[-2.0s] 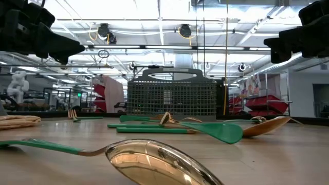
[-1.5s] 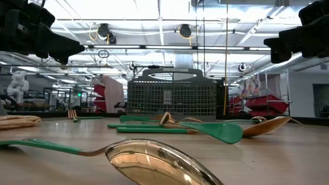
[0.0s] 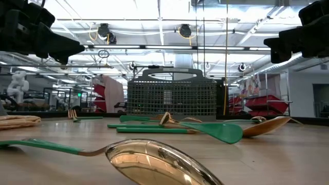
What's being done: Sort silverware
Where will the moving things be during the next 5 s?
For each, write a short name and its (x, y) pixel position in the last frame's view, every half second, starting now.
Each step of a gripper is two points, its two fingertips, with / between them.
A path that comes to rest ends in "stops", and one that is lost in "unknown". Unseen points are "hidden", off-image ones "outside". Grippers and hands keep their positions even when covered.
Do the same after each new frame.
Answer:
robot's left gripper: (83, 50)/(78, 46) (83, 50)/(78, 46) (83, 50)/(78, 46) (83, 50)/(78, 46) (83, 50)/(78, 46) (83, 50)/(78, 46) (83, 50)/(78, 46) (83, 50)/(78, 46) (83, 50)/(78, 46) (83, 50)/(78, 47) (84, 25)/(80, 21)

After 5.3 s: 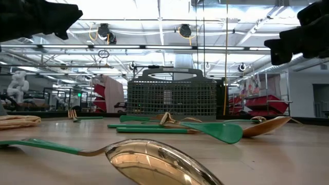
robot's left gripper: (82, 12)/(77, 8) (82, 13)/(77, 8) (63, 3)/outside outside (78, 1)/outside (91, 33)/(89, 26) (106, 9)/(105, 1) (120, 28)/(120, 21) (123, 46)/(125, 40) stops
robot's right gripper: (279, 35)/(266, 42) (278, 37)/(266, 47) (278, 34)/(266, 45) (278, 38)/(266, 48) (277, 70)/(266, 77) (269, 64)/(261, 70) (239, 31)/(239, 37) (244, 54)/(247, 55) (251, 85)/(253, 82) (254, 92)/(255, 88) (249, 82)/(248, 80)

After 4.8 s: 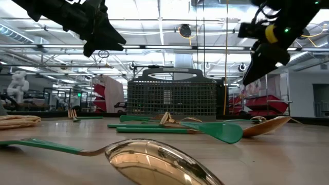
green-handled gold spoon: (263, 122) (263, 122) (263, 122) (263, 122) (263, 122) (263, 122) (263, 122) (265, 122) (270, 122) (259, 105) (232, 65)
robot's left gripper: (123, 48)/(125, 42) (123, 49)/(125, 44) (128, 31)/(127, 25) (107, 54)/(108, 49) (105, 62)/(106, 57) (104, 62)/(104, 56) (98, 72)/(98, 68) stops
robot's right gripper: (243, 84)/(243, 81) (253, 80)/(250, 79) (260, 24)/(252, 28) (272, 51)/(272, 58) (267, 85)/(273, 87) (257, 99)/(268, 101) (251, 118)/(262, 118) (255, 131)/(264, 131) (261, 127)/(261, 127) (246, 105)/(246, 105) (223, 52)/(223, 52)

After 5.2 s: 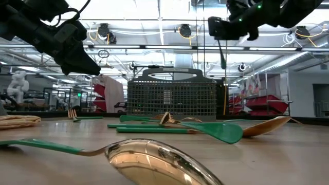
green-handled gold spoon: (219, 45) (209, 58) (207, 76) (207, 77) (208, 81) (210, 85) (212, 88) (212, 88) (212, 88) hidden hidden
robot's right gripper: (214, 37)/(214, 37) (206, 49)/(206, 49) (203, 68)/(204, 68) (201, 65)/(207, 67) (200, 70)/(208, 71) (199, 70)/(211, 71) (203, 42)/(214, 45) (191, 45)/(196, 60) (172, 93)/(183, 98) (170, 113)/(183, 115) (170, 131)/(180, 129)

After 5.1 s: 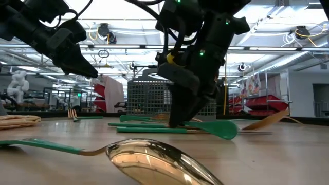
green-handled gold fork: (202, 126) (206, 120) (175, 49) (155, 26) (180, 50) (178, 69) (178, 78) (180, 86) (182, 93) (182, 96) (182, 96)
robot's right gripper: (172, 130)/(179, 129) (172, 116)/(172, 116) (161, 38)/(161, 38) (149, 14)/(149, 14) (178, 38)/(178, 38) (176, 56)/(176, 56) (174, 65)/(175, 65) (173, 67)/(176, 66) (171, 55)/(178, 55) (166, 45)/(170, 46) (217, 104)/(213, 101)

